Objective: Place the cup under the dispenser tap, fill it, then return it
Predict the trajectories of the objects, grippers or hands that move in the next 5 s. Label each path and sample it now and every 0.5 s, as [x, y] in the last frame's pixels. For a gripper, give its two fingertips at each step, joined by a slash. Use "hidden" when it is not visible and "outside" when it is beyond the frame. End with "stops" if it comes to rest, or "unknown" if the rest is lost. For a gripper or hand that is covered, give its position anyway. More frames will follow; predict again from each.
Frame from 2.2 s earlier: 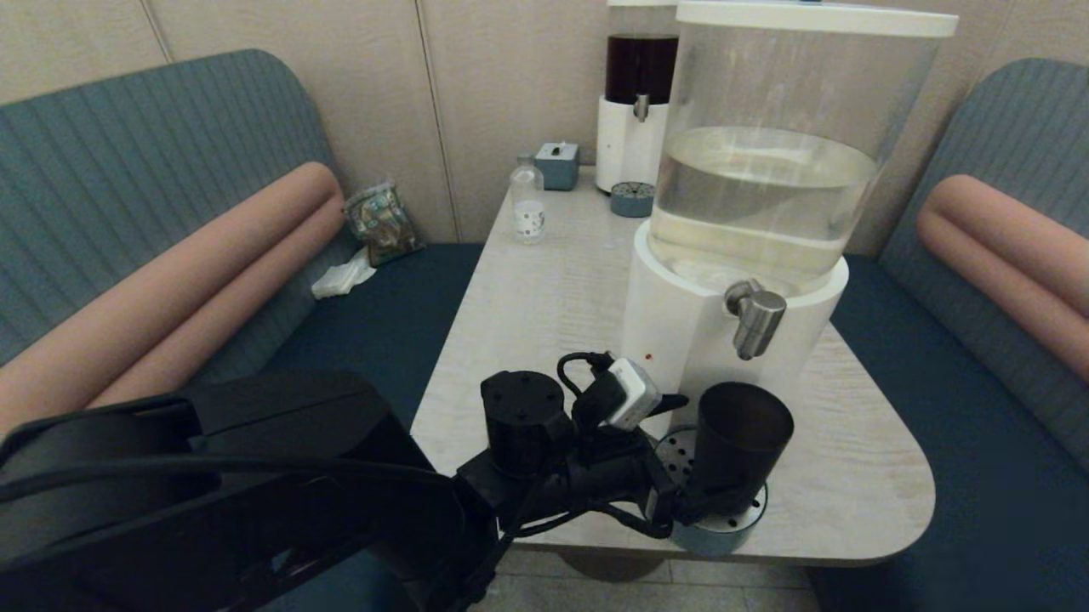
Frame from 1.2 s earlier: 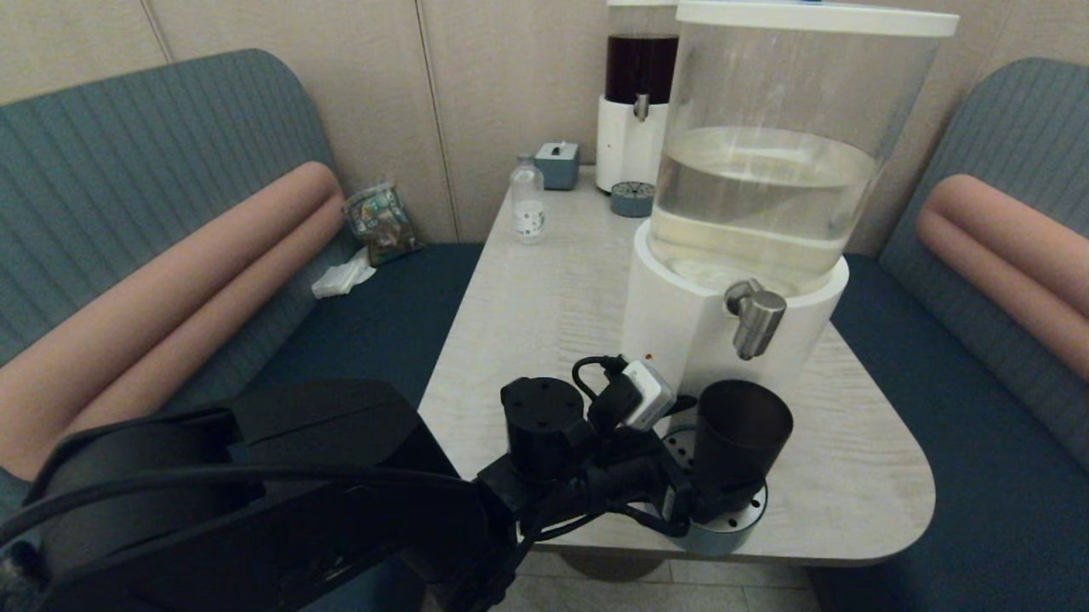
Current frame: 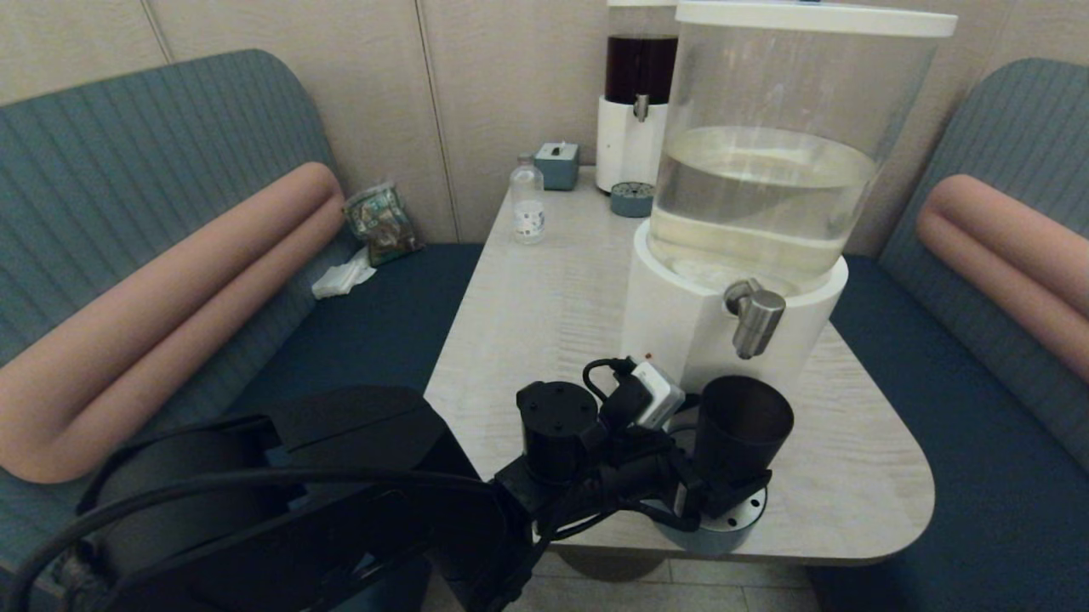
black cup: [735, 442] [735, 442] [735, 442] [722, 426] [721, 429] [713, 427] [700, 422] [678, 414] [646, 394] [615, 375] [586, 356]
robot's left gripper: [691, 394]/[759, 464] [690, 392]/[758, 460] [690, 393]/[759, 461] [705, 408]/[747, 450] [706, 408]/[747, 448] [699, 413]/[740, 453] [683, 409]/[726, 446] [660, 406]/[702, 440] [630, 387]/[671, 416] [606, 370]/[645, 396] [573, 349]/[610, 370]

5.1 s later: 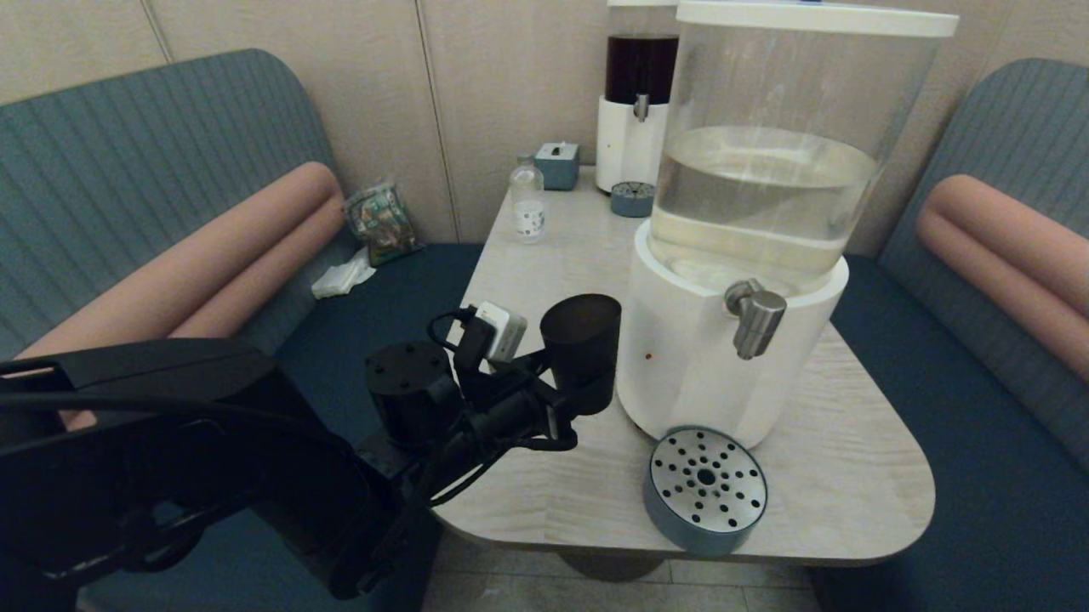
black cup: [582, 354] [539, 323] [482, 309] [467, 322] stops
robot's left gripper: [569, 347]/[607, 368] [529, 322]/[564, 337] [471, 309]/[503, 318] [456, 321]/[487, 329] [459, 325]/[494, 333] [454, 317]/[501, 329] [445, 326]/[498, 339] [428, 337]/[486, 352] [395, 341]/[442, 355] [285, 285]/[287, 285] [31, 306]/[33, 306]

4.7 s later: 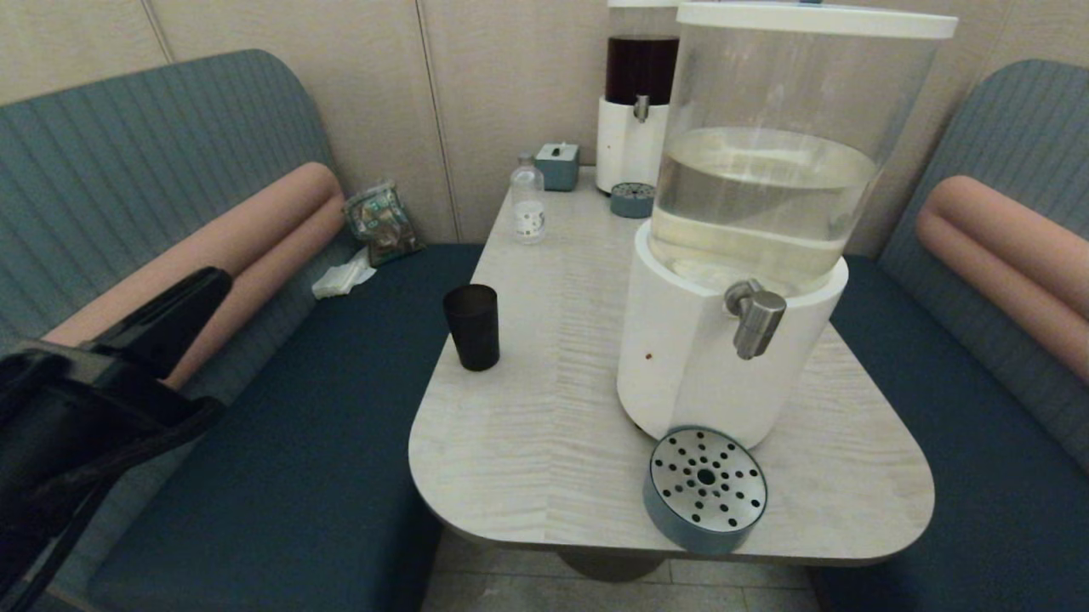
robot's left gripper: [209, 280]/[211, 280] outside outside outside outside stops

